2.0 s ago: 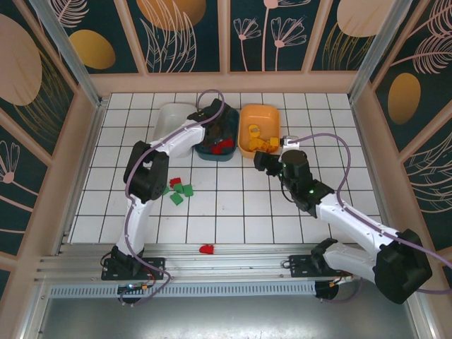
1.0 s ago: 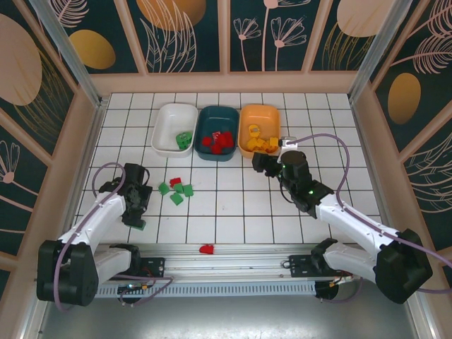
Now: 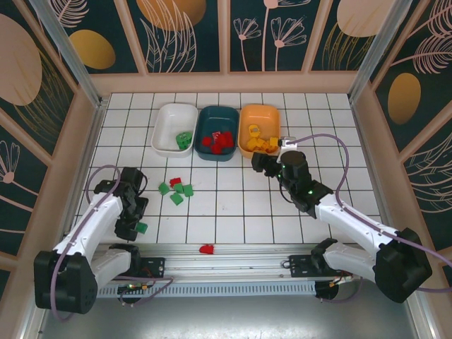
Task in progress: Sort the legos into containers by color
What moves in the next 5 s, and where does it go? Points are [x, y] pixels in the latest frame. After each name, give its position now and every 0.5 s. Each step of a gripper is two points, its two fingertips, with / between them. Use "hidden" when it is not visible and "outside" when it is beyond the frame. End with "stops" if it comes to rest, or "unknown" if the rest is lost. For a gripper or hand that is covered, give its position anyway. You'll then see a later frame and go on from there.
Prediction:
long green lego brick: [137, 226] [138, 227] hidden hidden hidden [169, 140] stops
robot's left gripper: [133, 234]/[140, 212] [138, 235]/[144, 218] [137, 228]/[141, 219] [142, 177]/[146, 170] [160, 133]/[166, 127] [162, 136]/[173, 130] [149, 135]/[169, 122] [152, 179]/[170, 166] [152, 186]/[169, 173] stops
robot's right gripper: [257, 153]/[278, 154] [257, 154]/[278, 155] [257, 154]/[278, 155] [257, 154]/[278, 155] [255, 157]/[276, 157] [245, 156]/[267, 155] [203, 169]/[224, 163] [187, 186]/[206, 177] [184, 190]/[203, 181] [184, 193]/[201, 185] [184, 192]/[196, 186]

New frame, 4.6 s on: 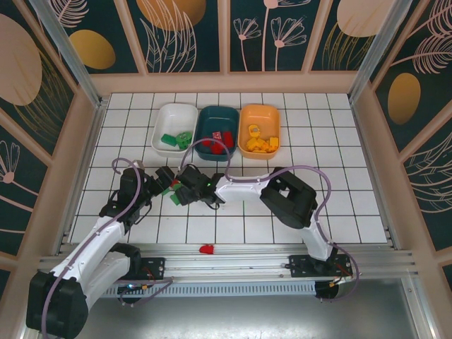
robot's left gripper: [151, 185]/[169, 172] [151, 185]/[168, 172] [151, 186]/[168, 172] [151, 193]/[167, 179] [154, 199]/[169, 185] [155, 194]/[170, 181] [155, 195]/[168, 185] [158, 191]/[167, 183] [160, 187]/[167, 182] [159, 185]/[166, 180] [162, 147]/[169, 142]
robot's right gripper: [183, 194]/[199, 185] [186, 191]/[196, 186] [193, 185]/[199, 182] [191, 129]/[197, 128] [180, 133]/[191, 129] [183, 134]/[199, 128] [204, 157]/[221, 151] [215, 163]/[231, 158] [217, 166]/[233, 161] stops

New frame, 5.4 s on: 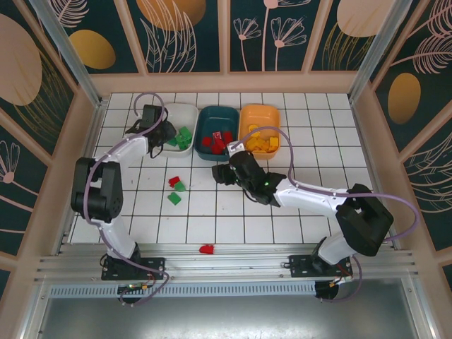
small green lego brick: [179, 186] [179, 186] hidden hidden hidden [183, 163] [176, 138] [163, 145] stops
robot's left gripper: [163, 135]/[170, 131] [162, 137]/[173, 130] [150, 137]/[166, 126] [143, 176]/[161, 162] [143, 176]/[161, 162] [143, 179]/[161, 164] [144, 196]/[160, 180] [147, 195]/[164, 179] [160, 197]/[174, 181] [166, 205]/[177, 190] [169, 205]/[177, 192]
robot's right gripper: [216, 167]/[233, 162] [197, 178]/[213, 170] [178, 187]/[194, 177] [175, 191]/[187, 183] [179, 188]/[184, 185] [183, 166]/[188, 163] [177, 141]/[181, 139] [169, 143]/[181, 137] [184, 142]/[197, 136] [219, 157]/[232, 154] [225, 161]/[239, 158]

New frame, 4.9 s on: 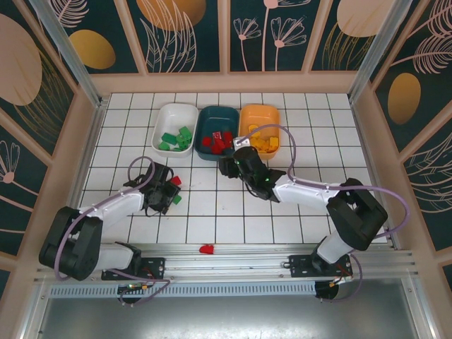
small green lego brick: [174, 198] [174, 201] [174, 200] [177, 186] [174, 159] [168, 146] stops
robot's left gripper: [169, 205]/[176, 193] [169, 206]/[176, 197] [169, 204]/[175, 197] [173, 192]/[178, 185] [167, 150]/[172, 144] [163, 137]/[169, 132] [160, 141]/[173, 132] [133, 163]/[154, 147] [131, 182]/[151, 165] [130, 182]/[149, 164] [133, 185]/[153, 168]
robot's right gripper: [223, 159]/[237, 156] [228, 161]/[242, 158] [230, 162]/[244, 159] [230, 162]/[244, 159] [231, 161]/[244, 159] [230, 162]/[244, 159] [210, 169]/[225, 164] [168, 185]/[187, 174] [171, 185]/[184, 178] [177, 183]/[185, 179] [196, 153]/[205, 150]

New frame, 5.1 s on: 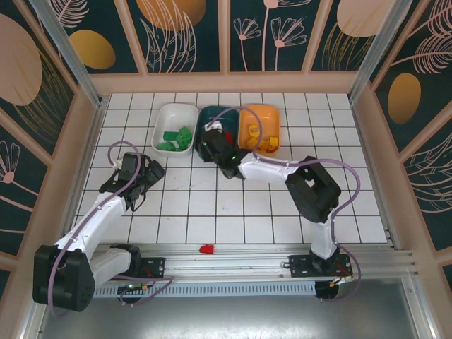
robot's left gripper: [136, 185]/[156, 170] [147, 181]/[166, 167] [148, 182]/[167, 168] [149, 182]/[168, 168] [151, 186]/[169, 172] stops
robot's right gripper: [205, 145]/[213, 144] [221, 136]/[229, 135] [216, 135]/[231, 132] [211, 148]/[226, 144] [208, 225]/[218, 216] [208, 257]/[215, 244] [208, 257]/[213, 248] [208, 257]/[210, 251] [203, 257]/[208, 244] [198, 255]/[202, 243] [197, 254]/[199, 246]

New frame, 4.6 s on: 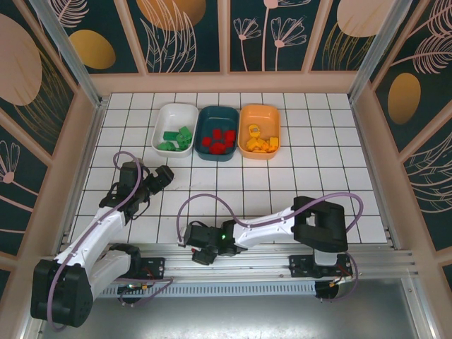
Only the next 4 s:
curved red lego brick: [198, 249] [197, 247] [196, 246] hidden hidden hidden [221, 139] stops
robot's left gripper: [150, 186]/[168, 173] [150, 186]/[168, 173] [150, 186]/[168, 173] [150, 186]/[168, 172] [152, 185]/[169, 172] [149, 183]/[167, 171] [132, 166]/[154, 158] [123, 168]/[149, 164] [119, 160]/[145, 155]
robot's right gripper: [198, 255]/[202, 244] [197, 252]/[199, 246] [198, 250]/[200, 244] [202, 209]/[205, 204] [218, 135]/[222, 132] [213, 136]/[228, 127] [224, 141]/[250, 128] [294, 145]/[322, 145] [304, 158]/[329, 161]

